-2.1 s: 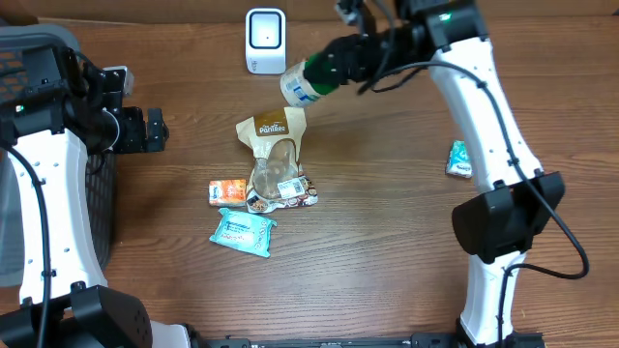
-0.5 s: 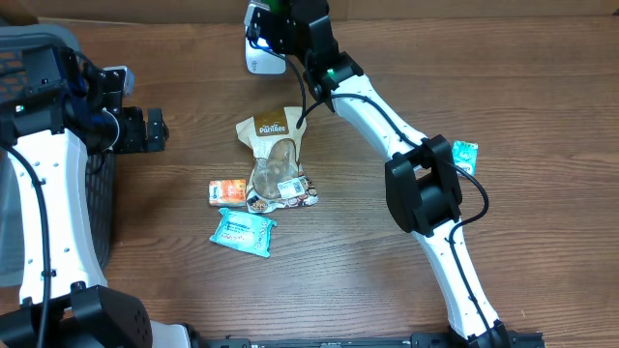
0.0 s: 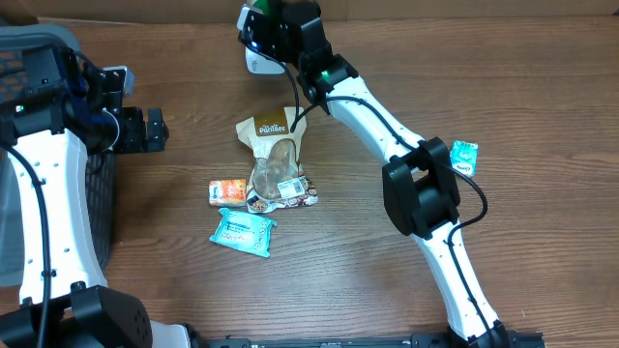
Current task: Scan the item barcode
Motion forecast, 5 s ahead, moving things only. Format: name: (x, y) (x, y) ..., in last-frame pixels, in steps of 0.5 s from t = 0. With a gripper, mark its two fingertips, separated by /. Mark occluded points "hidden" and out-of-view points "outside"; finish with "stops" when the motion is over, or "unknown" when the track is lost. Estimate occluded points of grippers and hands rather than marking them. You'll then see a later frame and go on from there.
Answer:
jar with green lid: (263, 5) (309, 13) (384, 99) (411, 126) (426, 137) (439, 147) (444, 148) stops
robot's right gripper: (262, 25)/(271, 0) (312, 25)/(339, 6) (383, 98)/(411, 95) (416, 132)/(442, 134) (422, 136)/(447, 139) (430, 139)/(456, 141) (424, 141)/(468, 144) (424, 118)/(473, 122) (369, 100)/(411, 104) (328, 121)/(364, 120) (327, 133)/(360, 132)

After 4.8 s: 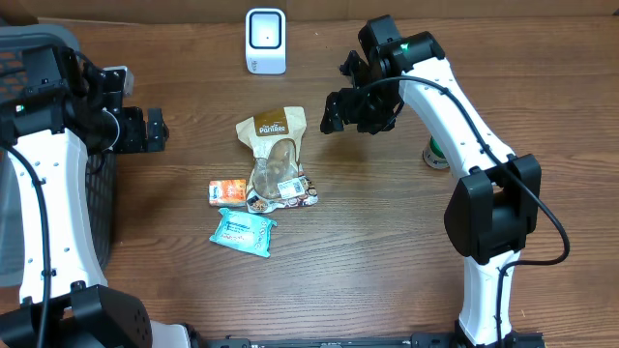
robot's left gripper: (118, 138)/(168, 133) (118, 138)/(168, 133) (125, 136)/(173, 126) (207, 125)/(207, 125) (265, 135)/(265, 135) (263, 144)/(263, 144) (266, 148)/(266, 148) (268, 148)/(268, 148) stops
robot's right gripper: (325, 131)/(357, 130) (330, 133)/(363, 131) (332, 133)/(365, 131) (331, 131)/(364, 130) (331, 131)/(364, 130) (331, 130)/(364, 129) (331, 130)/(364, 129) (322, 136)/(355, 137) (294, 167)/(319, 168) (292, 174)/(303, 174) (324, 156)/(328, 157)

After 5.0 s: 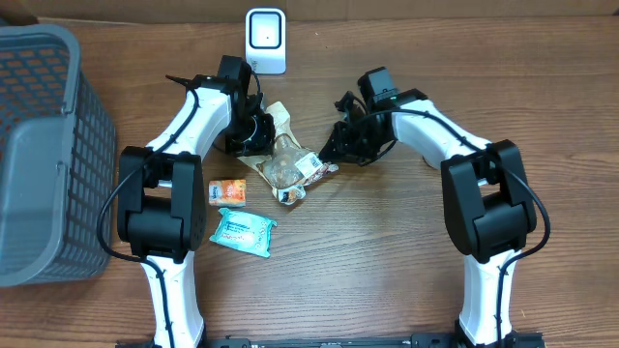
beige and brown snack pouch: (279, 155) (280, 156) (280, 157) (285, 152) (289, 147) (292, 143) (293, 143) (296, 143) (299, 144) (295, 145) (295, 146)
robot's left gripper: (268, 152)/(271, 152) (261, 153)/(276, 150) (213, 117)/(239, 112) (198, 120)/(224, 114) (207, 118)/(234, 112) (235, 120)/(258, 118) (264, 134)/(269, 133) (281, 138)/(281, 138) (283, 141)/(284, 141) (282, 143)/(286, 141) (273, 149)/(280, 146)
robot's right gripper: (324, 156)/(328, 157) (335, 136)/(348, 138) (293, 155)/(308, 153) (250, 201)/(266, 197) (302, 176)/(320, 176) (324, 138)/(340, 142) (319, 140)/(334, 144) (315, 139)/(331, 142) (307, 140)/(327, 144) (295, 155)/(306, 156) (298, 156)/(299, 156)

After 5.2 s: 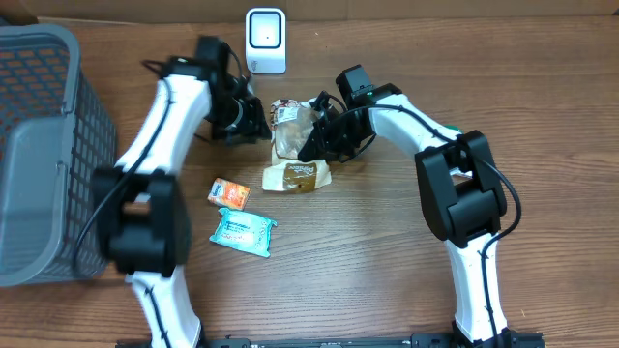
beige and brown snack pouch: (297, 146) (316, 125) (316, 108) (314, 106) (318, 89) hidden hidden (304, 16) (288, 29) (294, 23) (315, 15)
robot's left gripper: (255, 138)/(268, 135) (167, 128)/(203, 117) (130, 131)/(181, 115) stops
robot's right gripper: (303, 157)/(304, 157) (321, 138)/(321, 138) (326, 134)/(326, 134) (324, 137)/(324, 137) (327, 126)/(327, 126) (329, 28)/(329, 28) outside (326, 23)/(326, 23) (308, 28)/(308, 28) (312, 24)/(312, 24) (343, 29)/(343, 29)

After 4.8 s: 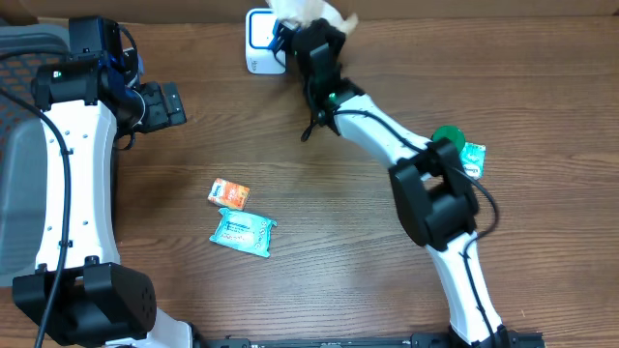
jar with green lid: (444, 148) hidden (444, 148) (444, 148) (444, 148) hidden hidden hidden hidden hidden (479, 136)
small teal tissue pack: (469, 161) hidden (469, 161) (469, 161) (469, 161) hidden hidden hidden hidden hidden (498, 157)
beige and brown snack pouch: (308, 12) (327, 21) (391, 139) (403, 179) (397, 179) (397, 179) (420, 173) (437, 169) (442, 168) (440, 164) (439, 161)
robot's right gripper: (328, 21)/(328, 21) (353, 104)/(353, 104) (393, 173)/(395, 173) (413, 174)/(431, 170) (377, 136)/(381, 135) (353, 171)/(360, 170) (386, 171)/(393, 170) (407, 167)/(415, 167) (370, 147)/(387, 150) (297, 189)/(316, 192) (257, 220)/(277, 220)

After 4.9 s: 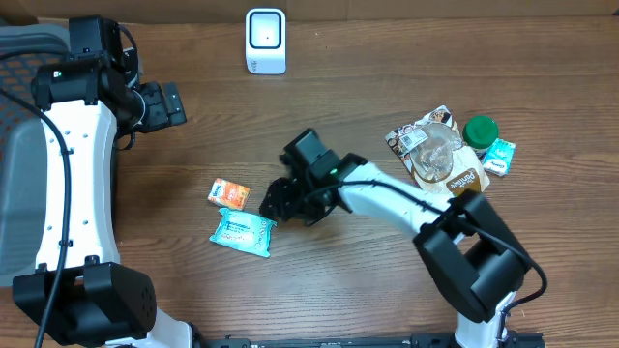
teal wet wipes pack: (243, 232) (254, 227) (265, 222) (274, 218) hidden (374, 159) (355, 179) stops
robot's right gripper: (262, 214)/(282, 214) (258, 230)/(267, 230) (264, 230)/(264, 230) (305, 199)/(305, 199) (373, 151)/(373, 151) (379, 159)/(379, 159) (327, 206)/(347, 188) (352, 173)/(368, 170) (381, 182)/(395, 184) (373, 196)/(383, 196) (353, 199)/(355, 199)

